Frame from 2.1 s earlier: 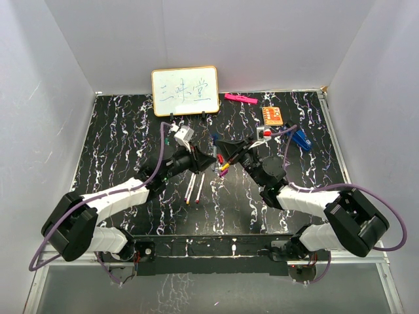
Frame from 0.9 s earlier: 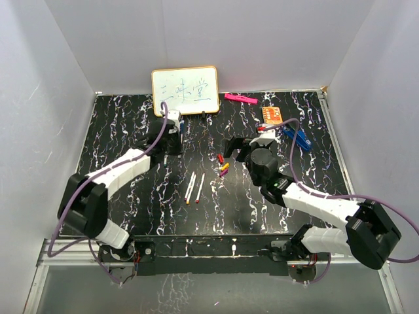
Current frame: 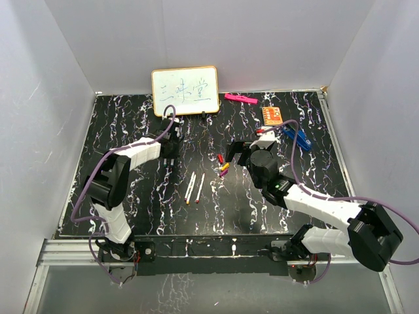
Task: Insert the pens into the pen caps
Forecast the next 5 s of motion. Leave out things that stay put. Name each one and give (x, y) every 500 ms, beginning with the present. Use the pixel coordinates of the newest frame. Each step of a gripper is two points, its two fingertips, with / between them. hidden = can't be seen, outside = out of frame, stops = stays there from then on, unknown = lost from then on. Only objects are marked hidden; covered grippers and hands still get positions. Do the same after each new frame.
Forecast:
robot's left gripper: (172, 156)/(174, 156) (171, 154)/(177, 154) (172, 148)/(178, 148) (176, 164)/(183, 165) (179, 175)/(187, 177) (182, 182)/(190, 184) (182, 184)/(190, 186) (181, 185)/(189, 187) (182, 183)/(190, 186) (182, 184)/(187, 185) (183, 186)/(186, 187)
robot's right gripper: (227, 144)/(251, 144) (226, 146)/(249, 146) (229, 144)/(253, 146) (237, 135)/(261, 139) (239, 140)/(263, 144) (240, 141)/(264, 145) (240, 142)/(263, 147) stops

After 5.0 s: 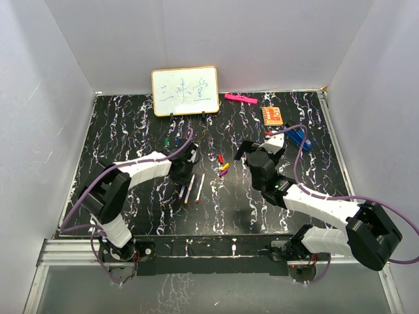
white pen with purple tip: (184, 185) (184, 186) (181, 189) (179, 188) (178, 188) (178, 188) (178, 188) (178, 188) (178, 188) (184, 184) (198, 177)
robot's left gripper: (183, 186)/(186, 187) (185, 185)/(186, 185) (181, 187)/(183, 187) (180, 185)/(181, 186) (179, 185)/(180, 186) (179, 186)/(180, 186) (178, 187)/(179, 188) (178, 187)/(179, 188) (178, 187)/(179, 187) (184, 184)/(185, 184) (200, 175)/(201, 176)
robot's right gripper: (242, 144)/(265, 150) (241, 148)/(261, 153) (233, 164)/(247, 168) (228, 170)/(239, 172) (223, 172)/(234, 174) (222, 172)/(232, 174) (222, 171)/(231, 173) (225, 172)/(229, 173) (226, 173)/(229, 174) (225, 173)/(228, 173) (226, 146)/(228, 146)

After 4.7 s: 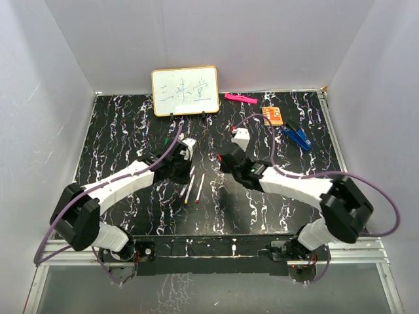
white pen with purple tip: (187, 181) (203, 175) (217, 170) (217, 166) (217, 166) (215, 167) (213, 169) (211, 169) (208, 167) (205, 166) (201, 162)
purple pen cap: hidden hidden (222, 138) (223, 137) (222, 138) (218, 143) (214, 148) (209, 151) (206, 150) (204, 149) (202, 145)
robot's left gripper: (188, 180)/(190, 181) (207, 173)/(208, 174) (218, 170)/(219, 170) (218, 166)/(219, 167) (218, 166)/(219, 167) (217, 167)/(218, 167) (215, 167)/(216, 167) (212, 167)/(213, 167) (207, 163)/(208, 164) (205, 163)/(206, 163) (202, 163)/(203, 164)
robot's right gripper: (223, 161)/(225, 161) (224, 143)/(227, 143) (222, 137)/(224, 137) (222, 137)/(224, 137) (221, 138)/(223, 137) (221, 141)/(222, 140) (216, 147)/(218, 147) (209, 151)/(210, 151) (204, 150)/(205, 149) stops

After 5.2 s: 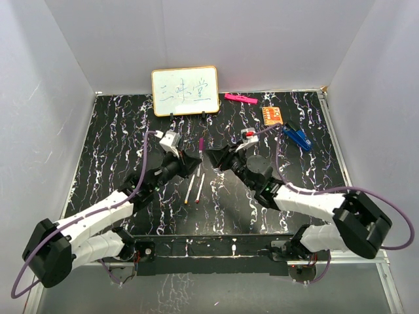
white pen with purple tip: (200, 160) (192, 155) (186, 151) (186, 151) (185, 152) (185, 152) (185, 152) hidden hidden hidden (185, 152)
purple pen cap: (201, 143) (194, 140) (189, 137) hidden hidden hidden hidden hidden (187, 140) stops
robot's left gripper: (200, 158)/(201, 159) (193, 158)/(195, 158) (182, 152)/(184, 152) (185, 150)/(187, 151) (183, 150)/(186, 150) (179, 150)/(186, 150) (180, 142)/(188, 143) (181, 175)/(189, 177) (182, 186)/(192, 189) (183, 192)/(193, 195) (183, 190)/(193, 194)
robot's right gripper: (207, 149)/(212, 148) (227, 136)/(248, 138) (230, 145)/(254, 148) (230, 148)/(254, 151) (229, 150)/(253, 152) (229, 150)/(253, 152) (231, 144)/(255, 148) (235, 143)/(259, 149) stops

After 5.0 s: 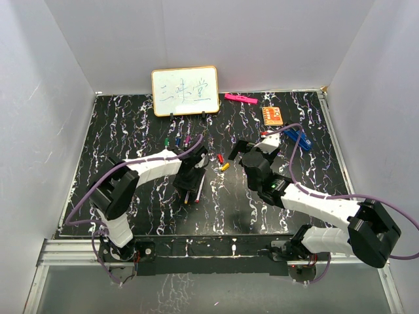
white pen with yellow tip: (190, 189) (190, 189) (190, 189) (191, 189) (191, 189) (191, 189) (188, 189) (181, 186) (173, 186) stops
robot's left gripper: (183, 190)/(193, 194) (186, 189)/(193, 192) (188, 190)/(193, 192) (188, 190)/(193, 192) (189, 191)/(193, 192) (191, 191)/(193, 192) (187, 191)/(188, 192) (182, 183)/(183, 184) (173, 184)/(174, 184) stops
robot's right gripper: (235, 143)/(259, 149) (235, 144)/(258, 150) (236, 145)/(259, 151) (236, 145)/(259, 151) (237, 145)/(260, 151) (237, 145)/(260, 152) (240, 156)/(258, 162) (233, 163)/(245, 166) (226, 164)/(237, 167) (223, 166)/(234, 168) (222, 166)/(232, 168)

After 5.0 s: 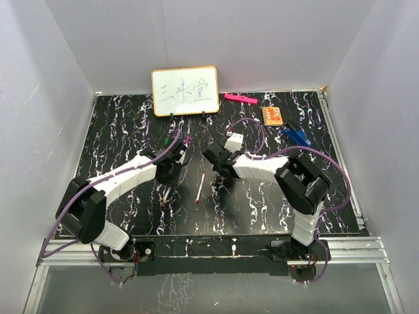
white pen with yellow tip: (170, 187) (170, 188) (170, 188) (172, 188) (180, 186) (191, 176) (207, 170) (215, 167) (214, 164) stops
yellow pen cap: hidden hidden hidden hidden hidden (228, 142) (221, 141) (220, 136) stops
robot's left gripper: (170, 185)/(172, 186) (170, 186)/(172, 186) (171, 186)/(172, 186) (171, 185)/(173, 186) (179, 186)/(181, 187) (190, 177)/(192, 177) (208, 171)/(209, 171) (215, 167)/(216, 167) stops
robot's right gripper: (222, 166)/(232, 168) (221, 165)/(230, 167) (223, 165)/(229, 167) (225, 166)/(228, 167) (224, 166)/(227, 166) (228, 143)/(231, 143) (221, 142)/(223, 142) (220, 135)/(221, 135) (219, 136)/(221, 135) (217, 137)/(218, 137) (216, 137)/(217, 137)

